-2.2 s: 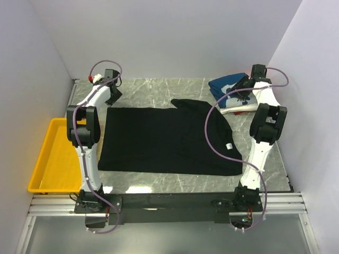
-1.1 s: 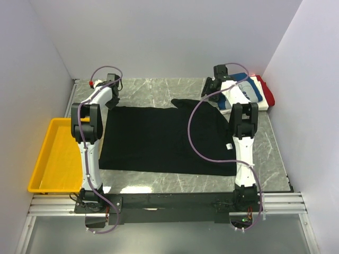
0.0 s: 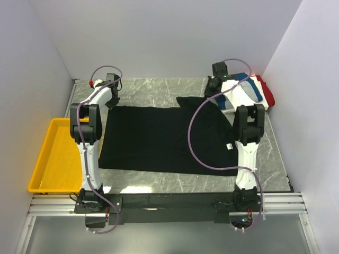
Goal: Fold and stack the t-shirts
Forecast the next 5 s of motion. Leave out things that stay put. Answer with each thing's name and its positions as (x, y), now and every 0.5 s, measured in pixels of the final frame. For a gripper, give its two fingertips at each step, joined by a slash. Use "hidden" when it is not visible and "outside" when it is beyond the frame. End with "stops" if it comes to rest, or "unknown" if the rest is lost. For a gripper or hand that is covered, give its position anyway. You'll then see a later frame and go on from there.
black t-shirt: (172, 139) (173, 138) (173, 138) (173, 138) (174, 137) (174, 137) (174, 137) (174, 137) (172, 136) (171, 140) (171, 146)
robot's left gripper: (112, 108)/(112, 108) (111, 103)/(111, 103) (108, 108)/(113, 104) (111, 108)/(111, 107) (111, 105)/(111, 105) (110, 102)/(116, 97) (114, 106)/(118, 102) (114, 104)/(114, 104) (113, 101)/(113, 101) (111, 109)/(111, 109) (107, 121)/(107, 121)
robot's right gripper: (206, 97)/(206, 97) (212, 93)/(212, 93) (212, 95)/(212, 95) (212, 95)/(212, 95) (215, 92)/(215, 92) (215, 91)/(215, 91) (214, 92)/(214, 92) (214, 92)/(214, 92) (217, 94)/(217, 94) (220, 107)/(220, 107) (220, 129)/(220, 129)

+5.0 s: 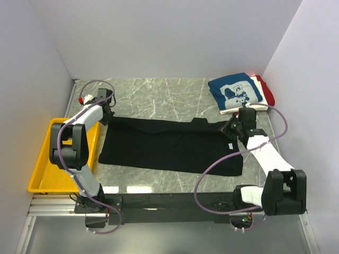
robot's left gripper: (107, 121)/(107, 121) (106, 125)/(106, 125) (104, 132)/(105, 130) (104, 125)/(111, 115) (152, 115)/(162, 110) (185, 119)/(195, 117) (192, 125)/(199, 125) (196, 125)/(197, 125) (197, 124)/(198, 124) (195, 133)/(196, 133) (190, 146)/(190, 146)
robot's right gripper: (220, 129)/(220, 129) (224, 135)/(224, 135) (223, 142)/(223, 143) (220, 131)/(225, 135) (215, 122)/(220, 125) (217, 126)/(222, 129) (217, 128)/(218, 129) (219, 126)/(219, 126) (218, 129)/(218, 129) (220, 134)/(220, 134) (218, 147)/(218, 147)

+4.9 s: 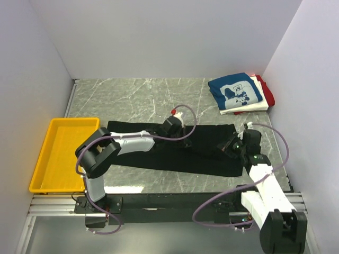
black t-shirt: (172, 148) (172, 148) (172, 148) (172, 148) (171, 147) (167, 151) (161, 156) (157, 154) (158, 152) (157, 150) (148, 141)
robot's left gripper: (191, 145)/(191, 145) (186, 150)/(188, 150) (178, 141)/(183, 141) (158, 139)/(162, 138) (143, 150)/(147, 149) (146, 165)/(149, 164) (161, 179)/(164, 178) (163, 149)/(169, 147) (179, 118)/(193, 121) (180, 122)/(193, 128) (151, 104)/(163, 99)
robot's right gripper: (218, 146)/(218, 146) (216, 156)/(217, 157) (215, 152)/(219, 155) (208, 142)/(211, 144) (197, 140)/(201, 143) (183, 132)/(188, 133) (169, 124)/(175, 125) (174, 114)/(180, 115) (205, 111)/(211, 115) (215, 122)/(222, 126) (211, 126)/(218, 130)

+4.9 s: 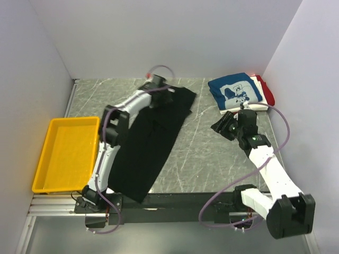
black t-shirt: (149, 141) (142, 136) (140, 135) (140, 135) (147, 133) (154, 132) (157, 132) (156, 133) stops
robot's left gripper: (157, 107)/(169, 103) (151, 96)/(162, 88) (142, 92)/(154, 83) (120, 124)/(132, 113) (118, 131)/(130, 121) (133, 151)/(146, 143) (139, 172)/(146, 169) (141, 186)/(143, 186) (135, 189)/(137, 188) (129, 189)/(133, 186) (127, 191)/(133, 187)
robot's right gripper: (212, 126)/(219, 130) (190, 134)/(197, 136) (164, 160)/(169, 161) (145, 151)/(150, 151) (157, 149)/(162, 150) (174, 142)/(179, 143) (176, 161)/(180, 161) (178, 177)/(181, 177) (183, 180)/(188, 180) (176, 179)/(180, 179) (176, 185)/(180, 185)

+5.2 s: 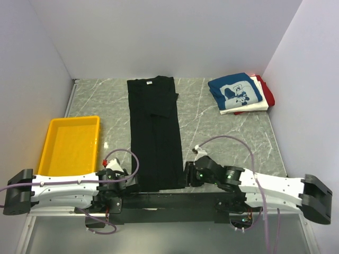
black t-shirt: (155, 135) (155, 135) (156, 135) (157, 134) (156, 121) (155, 116) stops
robot's left gripper: (128, 191)/(134, 187) (132, 190)/(135, 188) (133, 189)/(133, 189) (141, 181)/(141, 181) (136, 143)/(136, 143) (135, 121)/(135, 121) (132, 121)/(137, 118) (134, 111)/(135, 110) (136, 119)/(136, 119) (131, 117)/(132, 116) (127, 129)/(130, 125)
robot's right gripper: (178, 182)/(184, 182) (181, 184)/(187, 185) (183, 185)/(183, 185) (187, 182)/(187, 182) (178, 140)/(178, 140) (174, 118)/(174, 118) (176, 117)/(178, 118) (174, 115)/(179, 116) (173, 119)/(178, 120) (177, 117)/(181, 118) (181, 131)/(186, 132)

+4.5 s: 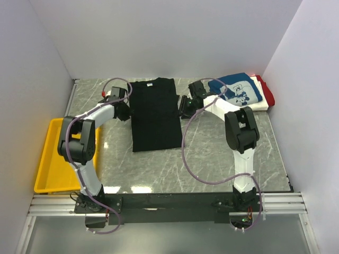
black t-shirt: (155, 115) (155, 115) (155, 115) (155, 115) (155, 116) (157, 121) (161, 134) (161, 130) (160, 122) (160, 116) (159, 111)
robot's left gripper: (130, 117)/(132, 115) (127, 132)/(131, 129) (129, 146)/(132, 143) (132, 151)/(136, 147) (136, 150)/(136, 150) (137, 157)/(137, 157) (140, 173)/(140, 173) (142, 161)/(142, 161) (135, 127)/(135, 127) (134, 103)/(134, 103) (130, 99)/(141, 90)
robot's right gripper: (177, 116)/(181, 118) (181, 134)/(186, 135) (182, 144)/(187, 145) (180, 144)/(185, 145) (180, 146)/(180, 146) (184, 153)/(184, 153) (189, 169)/(189, 169) (192, 159)/(192, 159) (188, 129)/(188, 129) (181, 100)/(181, 100) (182, 94)/(187, 97)

